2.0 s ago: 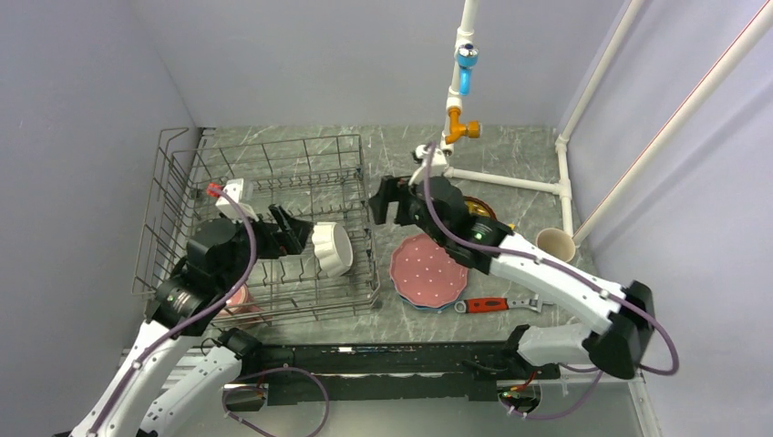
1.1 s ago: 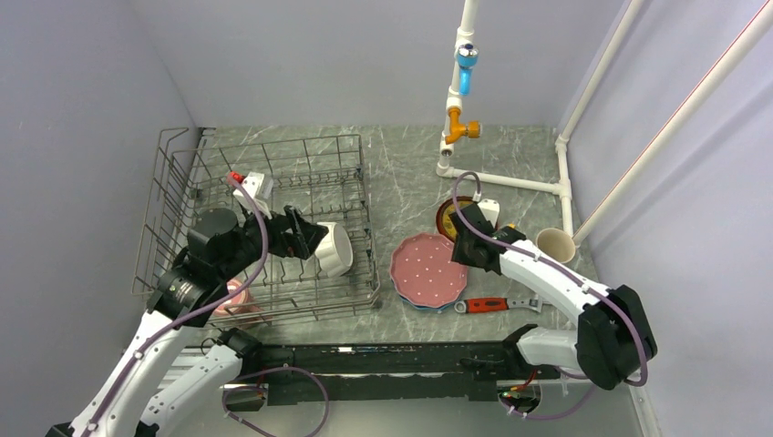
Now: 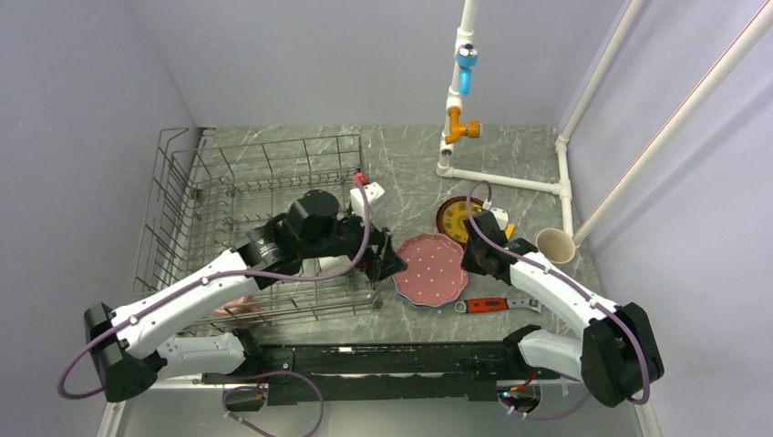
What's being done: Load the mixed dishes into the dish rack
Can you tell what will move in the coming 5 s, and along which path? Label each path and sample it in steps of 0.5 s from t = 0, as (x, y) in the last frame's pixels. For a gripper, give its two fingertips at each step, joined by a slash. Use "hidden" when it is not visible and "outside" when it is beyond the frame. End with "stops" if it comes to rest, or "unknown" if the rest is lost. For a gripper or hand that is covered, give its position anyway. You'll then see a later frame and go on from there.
pink polka-dot plate: (430, 269) (431, 266) (426, 267) (424, 268) (426, 262) (433, 261) (437, 249) (411, 214) (354, 172) (339, 168) (333, 168)
robot's left gripper: (387, 241)/(407, 265) (430, 270)/(442, 306) (449, 288)/(453, 318) (448, 286)/(450, 304) (445, 280)/(445, 292) (448, 283)/(448, 285) (458, 276)/(459, 279) (431, 231)/(433, 235) (353, 157)/(356, 157) (324, 145)/(326, 143) (326, 148)/(328, 145)
robot's right gripper: (466, 263)/(469, 264) (466, 268)/(468, 269) (465, 270)/(467, 271) (461, 270)/(463, 271) (459, 269)/(461, 270) (455, 257)/(474, 265) (479, 205)/(511, 215) (481, 206)/(514, 217) (479, 210)/(512, 220) (476, 215)/(508, 225) (474, 215)/(506, 225)

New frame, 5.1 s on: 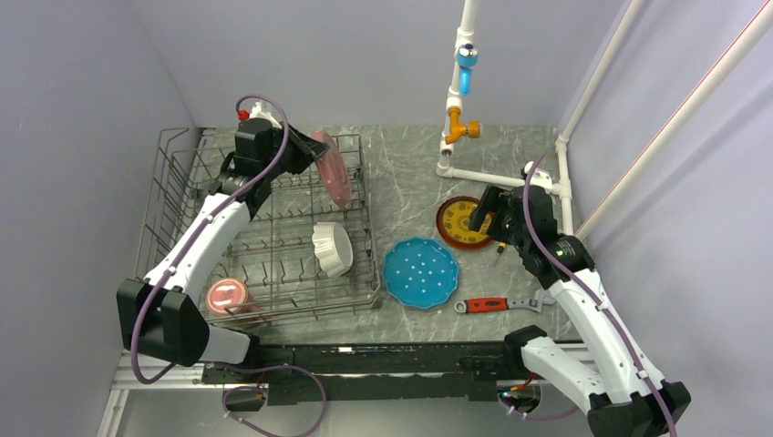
robot's left gripper: (325, 148)/(327, 146) (326, 152)/(328, 150) (333, 160)/(335, 159) (338, 164)/(341, 162) (321, 171)/(334, 162) (310, 174)/(330, 161) (326, 183)/(348, 175) (325, 185)/(354, 180) (293, 188)/(325, 190) (336, 209)/(360, 223) (391, 224)/(414, 254)
robot's right gripper: (473, 214)/(505, 225) (471, 214)/(504, 224) (467, 214)/(500, 223) (466, 215)/(498, 223) (464, 215)/(496, 224) (463, 219)/(495, 227) (461, 221)/(493, 229) (453, 228)/(484, 235) (446, 259)/(473, 266) (445, 266)/(463, 271) (450, 267)/(458, 270)

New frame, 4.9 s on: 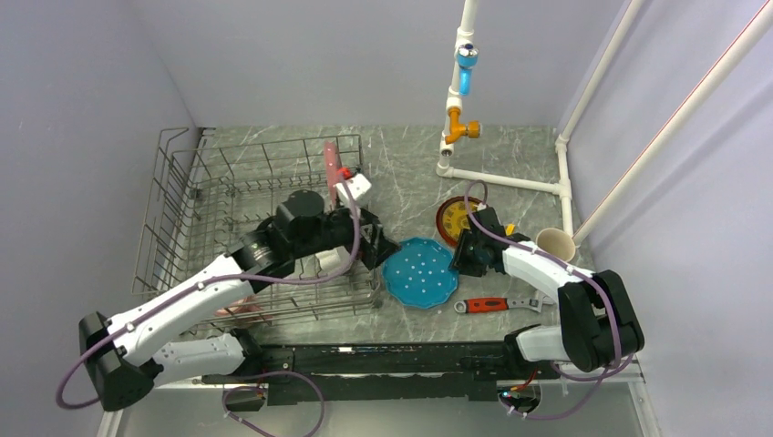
blue polka-dot plate: (420, 273) (420, 267) (424, 263) (425, 268) (431, 270) (439, 270) (445, 265) (400, 218) (363, 190) (317, 169) (287, 160)
robot's left gripper: (378, 219)/(401, 245) (407, 240)/(429, 274) (431, 282)/(438, 320) (433, 282)/(435, 314) (433, 281)/(433, 294) (443, 281)/(444, 290) (447, 272)/(450, 282) (404, 213)/(411, 218) (362, 173)/(367, 173) (294, 142)/(300, 139) (276, 141)/(280, 137)
robot's right gripper: (450, 267)/(460, 271) (453, 270)/(454, 271) (459, 272)/(460, 273) (459, 275)/(460, 276) (461, 276)/(462, 276) (459, 248)/(479, 253) (472, 217)/(505, 223) (474, 216)/(507, 223) (471, 220)/(503, 227) (466, 224)/(499, 231) (456, 228)/(488, 237)

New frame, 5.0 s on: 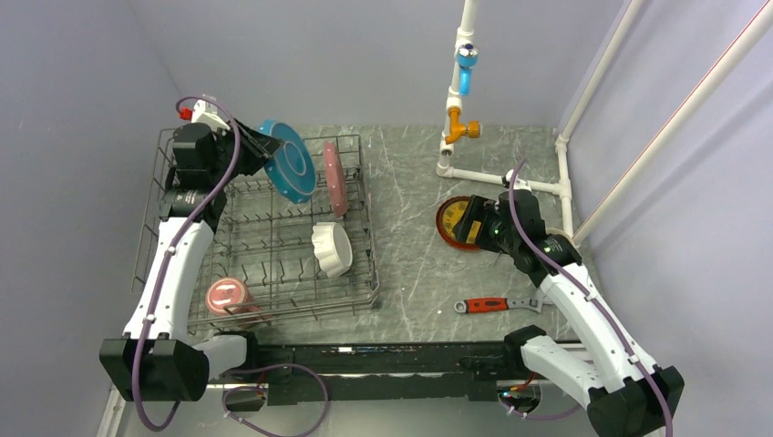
blue polka-dot plate: (287, 162) (293, 169) (296, 173) (298, 180) (303, 186) (303, 185) (301, 188) (303, 192) (308, 195) (306, 205) (306, 215)
robot's left gripper: (276, 144)/(281, 140) (282, 151)/(287, 146) (287, 155)/(292, 151) (289, 163)/(294, 159) (299, 168)/(305, 165) (300, 166)/(306, 163) (290, 170)/(300, 164) (291, 168)/(306, 162) (306, 164)/(323, 160) (303, 172)/(321, 169) (297, 180)/(317, 178)

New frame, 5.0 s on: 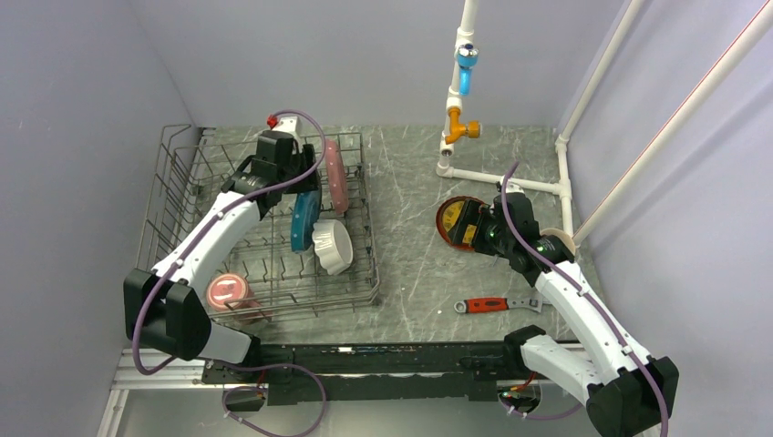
blue polka-dot plate: (306, 216) (303, 220) (303, 219) (303, 216) (302, 207) (292, 180) (295, 179) (299, 179) (302, 180) stops
robot's left gripper: (296, 180)/(318, 178) (294, 194)/(319, 195) (296, 210)/(316, 213) (301, 213)/(309, 214) (298, 198)/(307, 198) (290, 169)/(297, 167) (298, 161)/(304, 158) (297, 165)/(304, 162) (300, 170)/(306, 167) (303, 173)/(309, 171) (300, 175)/(326, 171)
robot's right gripper: (450, 233)/(483, 242) (447, 233)/(479, 242) (446, 234)/(478, 243) (446, 235)/(478, 243) (445, 235)/(477, 244) (443, 238)/(474, 247) (440, 239)/(472, 249) (440, 240)/(471, 249) (438, 239)/(469, 248) (433, 239)/(464, 248) (433, 236)/(463, 245)

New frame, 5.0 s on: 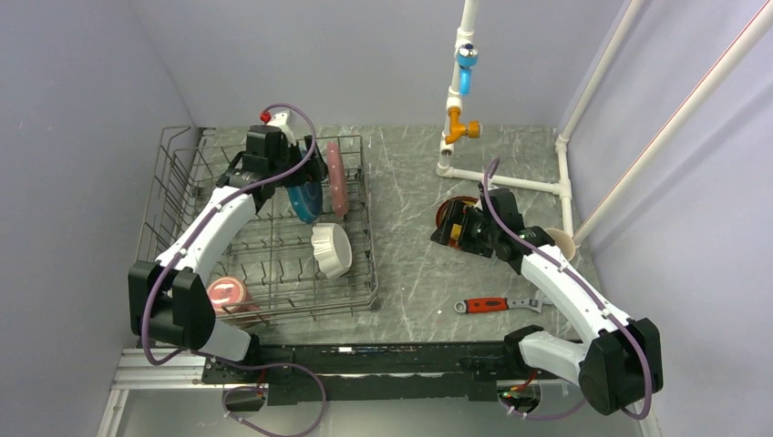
robot's left gripper: (299, 175)/(328, 170) (308, 179)/(333, 178) (302, 193)/(331, 195) (296, 191)/(330, 193) (258, 173)/(297, 183) (242, 188)/(284, 199) (241, 188)/(283, 200) (243, 188)/(285, 200) (246, 188)/(288, 201) (249, 188)/(289, 201) (256, 188)/(296, 203)
robot's right gripper: (433, 237)/(463, 246) (436, 238)/(466, 245) (437, 239)/(468, 246) (439, 239)/(469, 246) (443, 239)/(474, 247) (465, 228)/(494, 242) (474, 231)/(494, 241) (477, 226)/(494, 235) (478, 230)/(491, 239) (478, 230)/(485, 235) (478, 229)/(480, 230)

